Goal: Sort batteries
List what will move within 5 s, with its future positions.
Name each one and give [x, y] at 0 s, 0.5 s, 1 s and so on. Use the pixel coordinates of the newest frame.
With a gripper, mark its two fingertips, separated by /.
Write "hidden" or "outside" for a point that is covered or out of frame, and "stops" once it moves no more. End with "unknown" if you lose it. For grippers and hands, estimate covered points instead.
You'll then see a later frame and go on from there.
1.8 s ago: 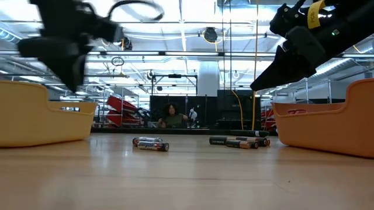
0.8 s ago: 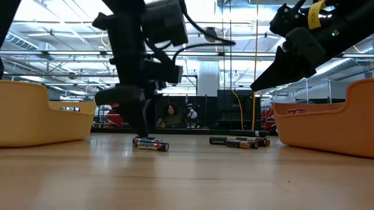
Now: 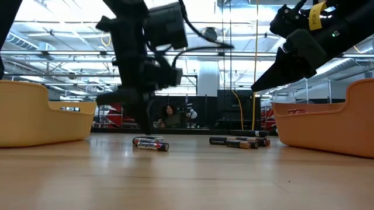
slim silver battery: [153, 139] [158, 139] [156, 139] [157, 139] [160, 139] [162, 139] [163, 138] [163, 138] [163, 138] [163, 139] [155, 134]
robot's left gripper: [149, 134]/[149, 135] [146, 89]/[145, 89] [160, 121]/[153, 126] [167, 133]/[158, 140] [163, 139]/[156, 142] [155, 149]/[154, 150] [163, 109]/[163, 109] [166, 113]/[163, 114] [164, 133]/[158, 136] [158, 148]/[155, 149] [159, 137]/[158, 137]

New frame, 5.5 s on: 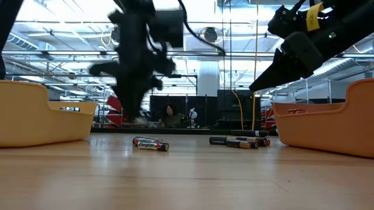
slim silver battery: [136, 121] [54, 81] hidden hidden hidden hidden hidden hidden hidden hidden hidden
silver Energizer battery: [153, 146] [153, 146] [153, 146] [152, 146] [150, 146] [149, 146] [132, 136] [112, 124] hidden hidden hidden
robot's left gripper: [133, 121]/[132, 121] [56, 83]/[55, 83] [71, 89]/[65, 89] [148, 99]/[142, 100] [167, 127]/[158, 132] [164, 156]/[156, 160] [156, 157]/[155, 157] [142, 128]/[140, 128] [53, 110]/[50, 110] [57, 98]/[48, 99] [81, 105]/[70, 107]

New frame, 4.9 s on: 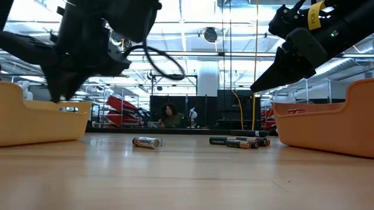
thick silver Energizer battery: [147, 142] [147, 142] [147, 142] [147, 142] [147, 142] [143, 143] [139, 143] [114, 130] [86, 114] [64, 103] [53, 101]
robot's left gripper: [65, 100]/[55, 102] [133, 120]/[126, 124] [131, 127]/[125, 132] [148, 106]/[139, 108] [164, 117]/[153, 119] [160, 139]/[143, 146] [145, 157]/[141, 159] [142, 131]/[137, 132] [82, 128]/[77, 128] [77, 101]/[74, 101] [62, 108]/[52, 111]

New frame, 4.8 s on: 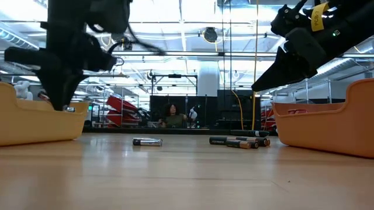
silver and black battery: [150, 141] [150, 141] [150, 141] [150, 141] [150, 141] [150, 141] [150, 141] [151, 141] [156, 141] [160, 141] [159, 141]
robot's left gripper: [65, 109]/[60, 111] [90, 107]/[82, 111] [144, 119]/[137, 123] [141, 133]/[133, 137] [143, 133]/[134, 136] [142, 134]/[133, 137] [140, 144]/[131, 148] [146, 143]/[138, 148] [153, 142]/[145, 146] [162, 140]/[154, 144] [165, 140]/[158, 140]

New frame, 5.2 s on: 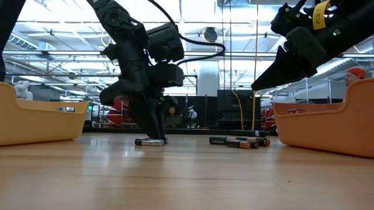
silver and black battery: [157, 141] [157, 130] hidden hidden hidden hidden hidden hidden hidden hidden hidden
yellow plastic bin: [39, 117] [39, 117] [35, 117] [31, 117] [29, 117] [34, 117] [43, 117] [56, 116] stops
robot's left gripper: [160, 145]/[157, 146] [162, 133]/[161, 133] [87, 111]/[86, 110] [56, 111]/[53, 112] [44, 97]/[43, 97] [27, 133]/[23, 133] [73, 131]/[71, 132] [96, 127]/[93, 129] [90, 114]/[86, 117] [97, 92]/[90, 97] [151, 89]/[145, 90]
robot's right gripper: [252, 88]/[253, 88] [252, 88]/[253, 89] [256, 91]/[258, 91] [259, 89]/[260, 91] stops

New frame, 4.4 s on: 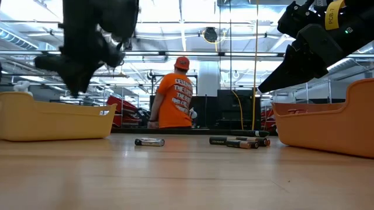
black and copper Duracell battery: [223, 141] [223, 141] [223, 141] [223, 141] [223, 141] [223, 141] [223, 141] [261, 112] [313, 73] hidden hidden
black and copper Duracell battery: [252, 142] [252, 142] [252, 142] [252, 142] [252, 142] [254, 142] [256, 141] [259, 141] [262, 141] [260, 141] [259, 141]
black and copper Duracell battery: [258, 142] [258, 142] [258, 142] [258, 142] [258, 142] [260, 142] [262, 142] [266, 141] [270, 141] stops
robot's left gripper: [83, 94]/[75, 99] [147, 86]/[142, 86] [192, 66]/[191, 73] [149, 48]/[152, 50] [136, 60]/[140, 63] [139, 61]/[142, 63] [140, 61]/[143, 63] [137, 66]/[140, 68] [139, 67]/[141, 68] [141, 61]/[144, 63] [144, 64]/[146, 66]
robot's right gripper: [259, 89]/[260, 90] [259, 90]/[260, 90] [254, 82]/[255, 84] [213, 73]/[216, 76] [204, 120]/[207, 119] [211, 141]/[213, 139] [218, 145]/[218, 145] [231, 97]/[231, 97] [303, 79]/[303, 78] [263, 87]/[266, 88] [274, 118]/[278, 119]

